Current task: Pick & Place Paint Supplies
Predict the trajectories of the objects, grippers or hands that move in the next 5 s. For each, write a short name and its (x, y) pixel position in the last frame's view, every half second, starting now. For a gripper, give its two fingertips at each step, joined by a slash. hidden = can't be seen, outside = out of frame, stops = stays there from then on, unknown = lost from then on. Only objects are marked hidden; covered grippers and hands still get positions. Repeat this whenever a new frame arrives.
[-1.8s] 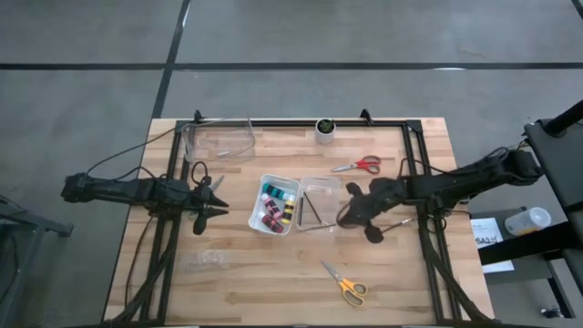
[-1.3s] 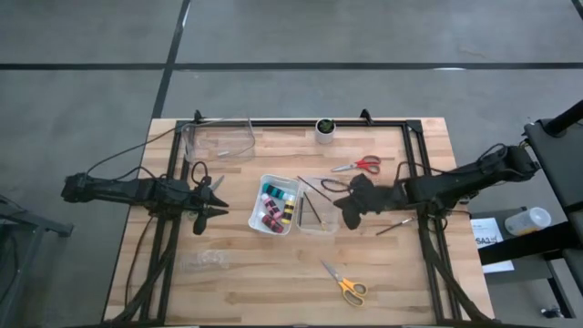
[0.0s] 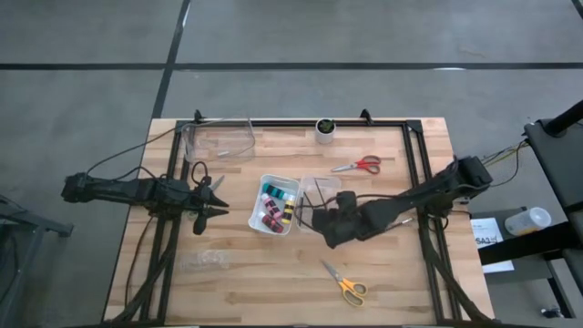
robot's right gripper: (329, 214)/(329, 214) (329, 212)/(329, 212) (327, 209)/(327, 209) (327, 210)/(328, 209) (324, 210)/(333, 209) (326, 212)/(334, 205) (364, 222)/(368, 211) (394, 227)/(396, 216) (398, 236)/(396, 226) (399, 230)/(398, 220) (394, 231)/(393, 221)

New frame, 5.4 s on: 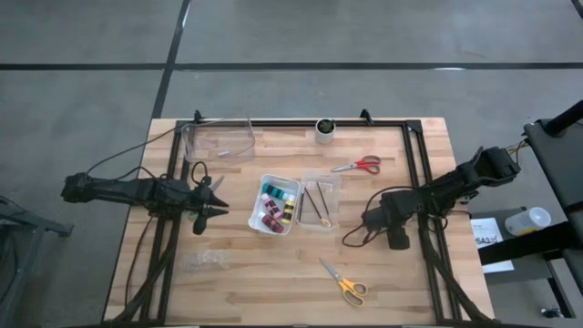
brown paintbrush with silver ferrule: (395, 226) (395, 226) (394, 228) (387, 227) (380, 226) (357, 215) (329, 198) (327, 193) (325, 197) (325, 199) (324, 202)
robot's right gripper: (393, 231)/(392, 221) (391, 229)/(391, 225) (391, 227)/(391, 227) (390, 226)/(390, 226) (385, 226)/(385, 226) (363, 218)/(363, 218) (329, 203)/(329, 203) (325, 191)/(326, 191) (325, 197)/(325, 198) stops

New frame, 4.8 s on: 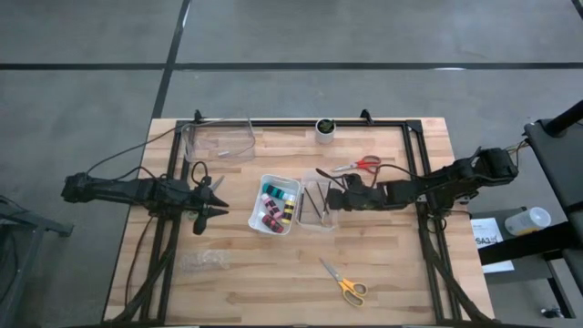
robot's right gripper: (326, 199)/(326, 199) (325, 199)/(326, 199) (323, 199)/(329, 200) (326, 200)/(332, 200) (344, 210)/(350, 208) (361, 214)/(369, 209) (394, 232)/(404, 228) (406, 246)/(418, 243) (412, 244)/(423, 243) (420, 239)/(430, 236) (421, 239)/(430, 236)

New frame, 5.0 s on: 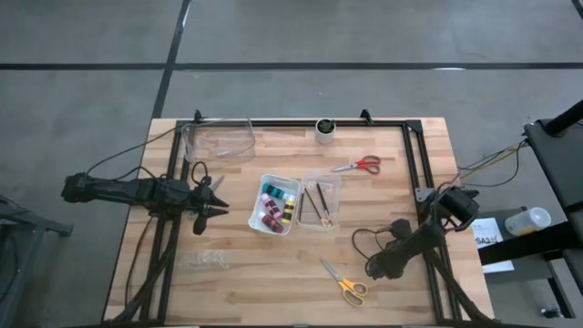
long brown paintbrush: hidden hidden hidden hidden hidden hidden hidden hidden hidden (384, 252) (373, 251)
robot's right gripper: (421, 239)/(430, 236) (422, 238)/(433, 237) (421, 237)/(432, 236) (416, 236)/(427, 236) (415, 234)/(426, 234) (421, 238)/(432, 238) (424, 238)/(436, 238) (424, 236)/(435, 236) (420, 239)/(432, 239) (419, 234)/(431, 234) (383, 234)/(394, 230)

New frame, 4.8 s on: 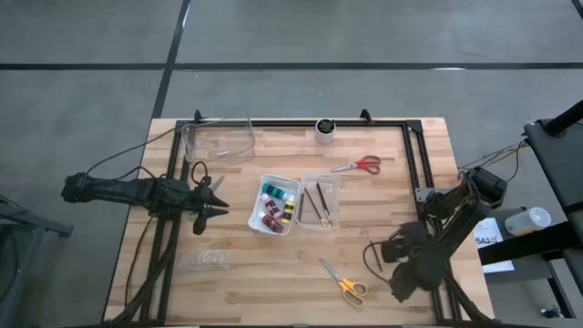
robot's right gripper: (407, 238)/(419, 236) (365, 236)/(374, 229) (352, 230)/(361, 223) (351, 234)/(360, 229) (355, 237)/(365, 233) (357, 236)/(367, 232) (357, 235)/(366, 231) (356, 238)/(366, 234) (356, 238)/(365, 234) (359, 236)/(360, 236) (360, 236)/(360, 236)

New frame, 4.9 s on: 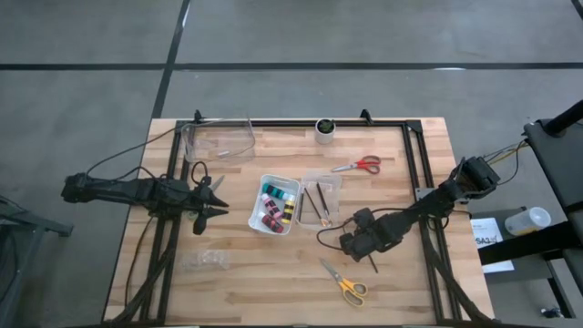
long brown paintbrush: (368, 252) (359, 236) (350, 220) (338, 208) (324, 197) (319, 196) (321, 200) (323, 205) stops
robot's right gripper: (360, 236)/(360, 236) (363, 234)/(363, 234) (354, 211)/(354, 211) (333, 189)/(333, 189) (322, 172)/(322, 172) (315, 180)/(315, 180) (322, 183)/(322, 183) (321, 183)/(321, 183) (319, 183)/(323, 183) (312, 182)/(316, 180) (336, 179)/(339, 176)

